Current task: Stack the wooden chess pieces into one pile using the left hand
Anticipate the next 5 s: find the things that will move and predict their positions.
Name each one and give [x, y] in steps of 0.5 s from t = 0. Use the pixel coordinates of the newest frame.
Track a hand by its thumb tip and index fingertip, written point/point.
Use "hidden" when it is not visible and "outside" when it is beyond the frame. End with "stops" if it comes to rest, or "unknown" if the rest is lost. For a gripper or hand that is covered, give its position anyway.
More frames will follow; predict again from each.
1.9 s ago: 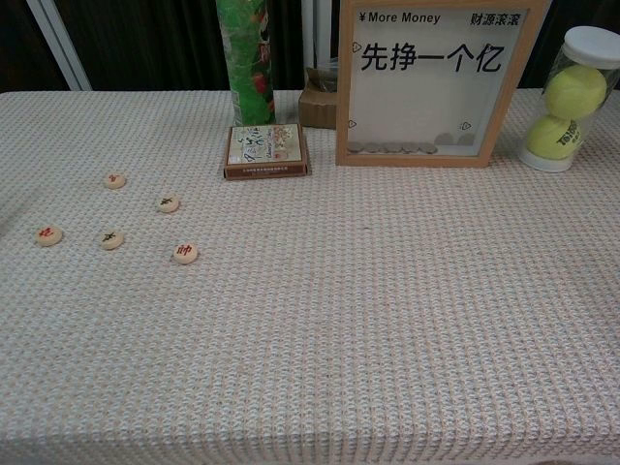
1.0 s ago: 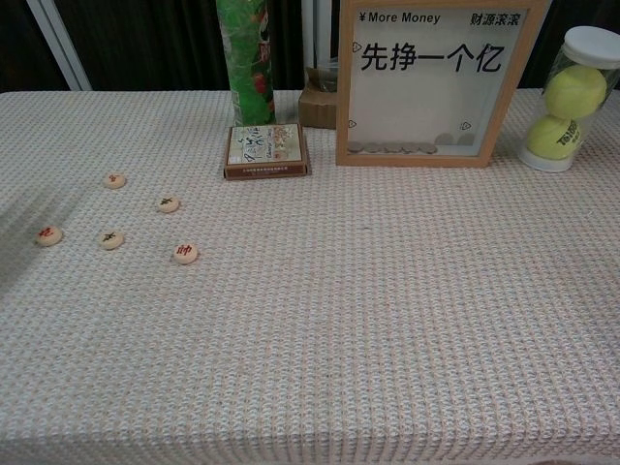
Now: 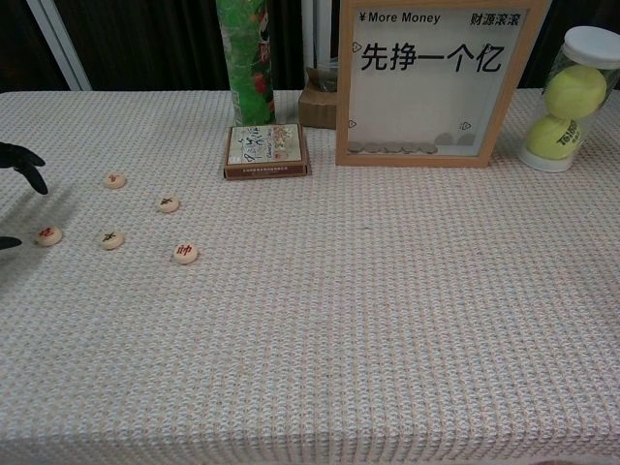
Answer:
wooden chess piece with red 炮: [48, 235] [48, 235] [48, 235] [50, 235] [47, 231] [60, 212] [95, 212] [106, 232] stops
left robot hand: [20, 242]/[46, 192] [39, 246]/[58, 208] [41, 246]/[55, 219] [47, 247]/[58, 225] [46, 243]/[55, 223] [58, 224]/[69, 202] [93, 224]/[104, 203] [102, 243]/[113, 223] [102, 246]/[113, 225] [102, 243]/[116, 222] [92, 201]/[112, 173]

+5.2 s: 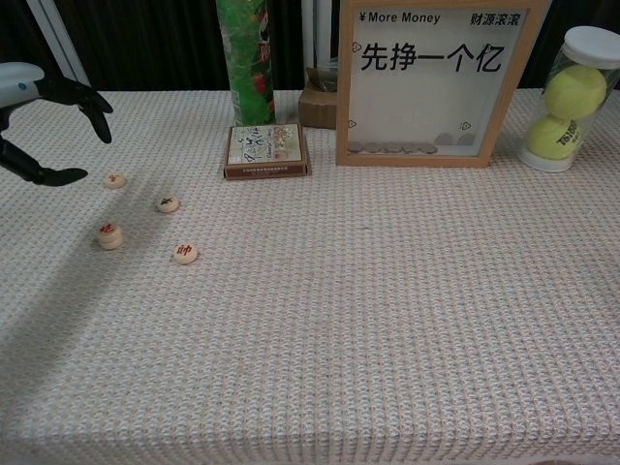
wooden chess piece with red 兵: [115, 180] [115, 180] [115, 180] [115, 180] [116, 180] [117, 179] [115, 182] [109, 189] [125, 215] [104, 221] [102, 224]
left robot hand: [86, 173]/[108, 141] [93, 176]/[108, 139] [102, 193]/[114, 163] [107, 193]/[116, 169] [112, 190]/[119, 170] [115, 188]/[119, 171] [112, 191]/[119, 174] [105, 199]/[115, 180] [120, 227]/[131, 206] [98, 232]/[108, 212] [98, 235]/[107, 215]

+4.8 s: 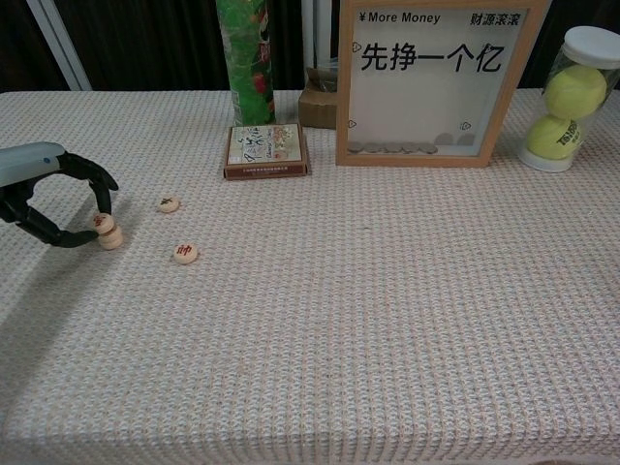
wooden chess piece with black character: [169, 204] [169, 204] [169, 204] [169, 204] [169, 204] [169, 204] [169, 204] [169, 204] [169, 204] [168, 201] [155, 188]
left robot hand: [97, 234]/[106, 214] [99, 235]/[108, 216] [98, 237]/[108, 218] [99, 225]/[119, 198] [122, 185]/[139, 160] [141, 184]/[155, 158] [156, 205]/[169, 179] [164, 214]/[174, 192] [167, 213]/[174, 195] [168, 210]/[173, 193] [154, 196]/[159, 179]

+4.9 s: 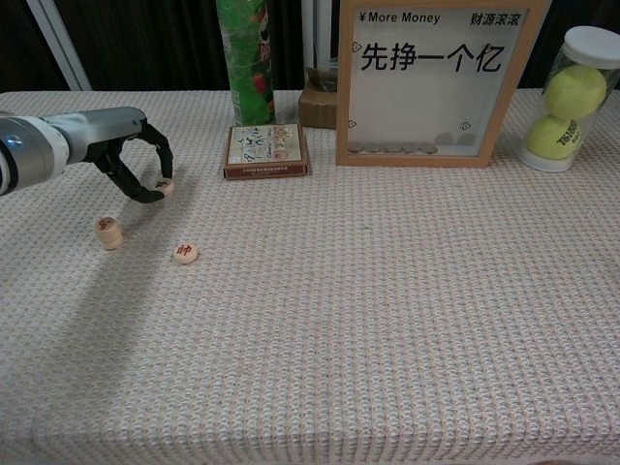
wooden chess piece with black character: [164, 187] [118, 194] [105, 206] [95, 216] [98, 218] [102, 220] [103, 221] [104, 220] [104, 220] hidden hidden
left robot hand: [163, 195]/[168, 177] [118, 203]/[125, 184] [105, 217]/[112, 196] [95, 228]/[101, 207] [97, 229]/[103, 208] [101, 231]/[107, 210] [101, 230]/[110, 210] [104, 214]/[120, 186] [146, 232]/[166, 200] [172, 264]/[191, 232] [180, 268]/[198, 237]

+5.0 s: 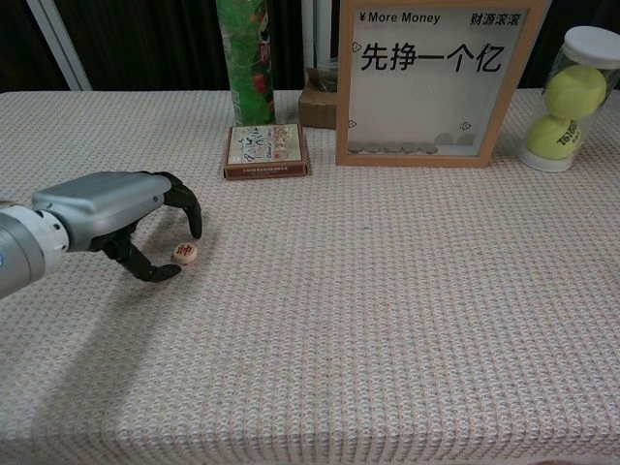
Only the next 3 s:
wooden chess piece with red 帅: [185, 253] [183, 250] [172, 235] [143, 220] [102, 212] stops
left robot hand: [180, 268]/[198, 237] [184, 266]/[194, 242] [176, 248]/[183, 226] [147, 231]/[153, 210] [107, 223]/[113, 203] stops

